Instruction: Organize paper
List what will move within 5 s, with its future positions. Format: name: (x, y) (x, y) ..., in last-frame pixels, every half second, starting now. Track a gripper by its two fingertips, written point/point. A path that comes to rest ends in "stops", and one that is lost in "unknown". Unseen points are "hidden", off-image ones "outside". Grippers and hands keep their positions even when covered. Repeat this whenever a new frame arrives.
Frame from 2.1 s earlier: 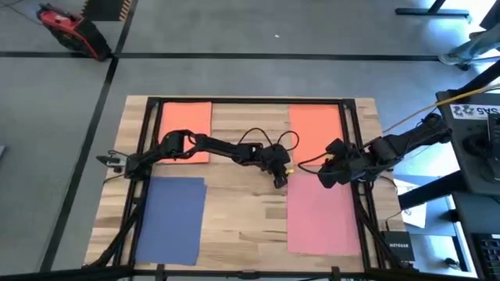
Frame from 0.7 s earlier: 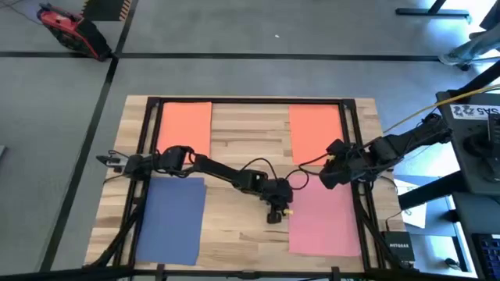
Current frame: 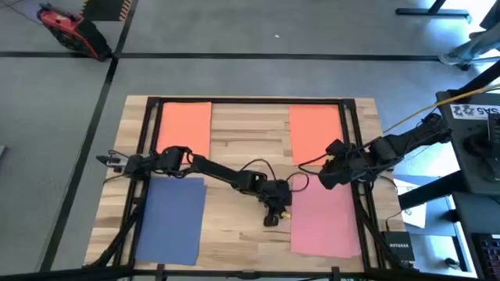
left gripper: (290, 203)/(288, 206) (286, 224)/(284, 227) (297, 224)/(296, 227) (306, 223)/(305, 225) (297, 199)/(296, 202) (272, 172)/(271, 175) (243, 168)/(242, 171) (214, 164)/(213, 166) stops
right gripper: (323, 176)/(323, 171) (323, 176)/(323, 171) (320, 175)/(320, 171) (313, 174)/(313, 170) (300, 174)/(300, 172) (300, 184)/(299, 181) (299, 206)/(296, 201) (298, 227)/(294, 221) (301, 226)/(297, 219) (304, 226)/(300, 220) (305, 230)/(302, 224)

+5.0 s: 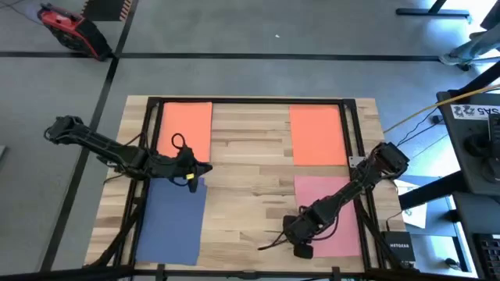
left gripper: (212, 165)/(212, 168) (212, 165)/(212, 168) (212, 165)/(212, 168) (210, 168)/(209, 171) (203, 167)/(202, 170) (195, 162)/(194, 166) (193, 159)/(192, 162) (195, 158)/(194, 161) (199, 157)/(198, 160) (211, 155)/(210, 158) (207, 151)/(206, 154)
right gripper: (305, 230)/(302, 224) (304, 230)/(300, 224) (287, 209)/(285, 203) (272, 189)/(271, 183) (270, 180)/(269, 174) (274, 175)/(273, 169) (274, 174)/(273, 169) (274, 174)/(273, 169) (265, 174)/(263, 169) (241, 168)/(239, 165) (225, 162)/(222, 159)

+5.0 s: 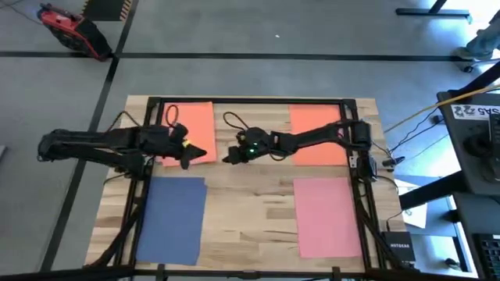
orange paper sheet: (188, 132) (188, 132) (188, 133) (188, 133) (197, 136) (218, 141) (245, 148) (284, 145) (307, 137) (313, 137) (317, 139)
left gripper: (207, 151)/(206, 154) (193, 148)/(192, 150) (186, 146)/(185, 149) stops
right gripper: (225, 162)/(222, 159) (218, 158)/(215, 154) (215, 155)/(212, 151) (214, 154)/(212, 151) (222, 150)/(220, 148) (241, 141)/(240, 139) (270, 144)/(268, 142) (311, 142)/(309, 140) (330, 144)/(330, 142) (337, 143)/(337, 140) (339, 143)/(338, 140)

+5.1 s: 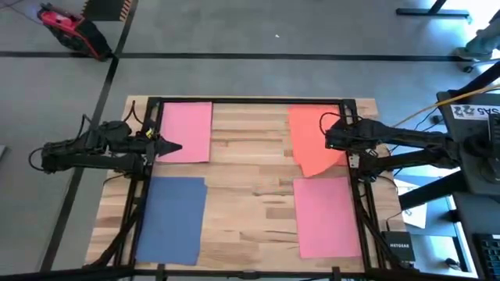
right gripper: (339, 143)/(338, 140) (337, 143)/(336, 140) (334, 143)/(333, 139) (332, 143)/(330, 138) (316, 141)/(314, 137) (301, 140)/(298, 135) (293, 138)/(290, 134) (291, 134)/(288, 130) (291, 128)/(288, 124) (290, 123)/(288, 119) (290, 117)/(288, 113)

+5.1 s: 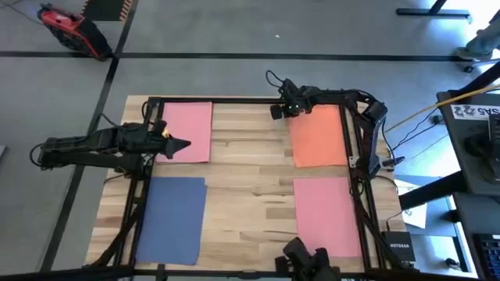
left gripper: (191, 142)/(191, 144) (191, 142)/(191, 144) (191, 141)/(191, 144) (192, 149)/(191, 151) (189, 149)/(188, 151) (173, 137)/(173, 140) (174, 138)/(173, 141) stops
right gripper: (290, 116)/(287, 112) (291, 112)/(289, 108) (292, 108)/(290, 105) (267, 114)/(265, 110) (235, 140)/(234, 135) (220, 162)/(220, 153) (212, 163)/(212, 153) (210, 161)/(210, 153) (208, 159)/(208, 153) stops

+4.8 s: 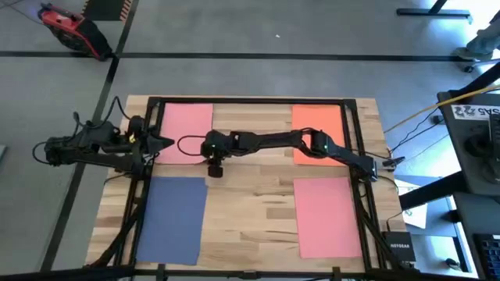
pink paper sheet: (184, 132) (186, 132) (190, 134) (216, 143) (250, 163) (268, 184) (281, 193) (304, 201) (324, 213) (329, 216) (333, 215)
right gripper: (206, 158)/(206, 155) (208, 156)/(208, 153) (210, 152)/(210, 150) (230, 154)/(230, 152) (250, 170)/(250, 167) (264, 187)/(264, 185) (279, 205)/(278, 203) (306, 221)/(304, 219) (334, 235)/(332, 233) (347, 240)/(345, 238) (347, 240)/(345, 238)

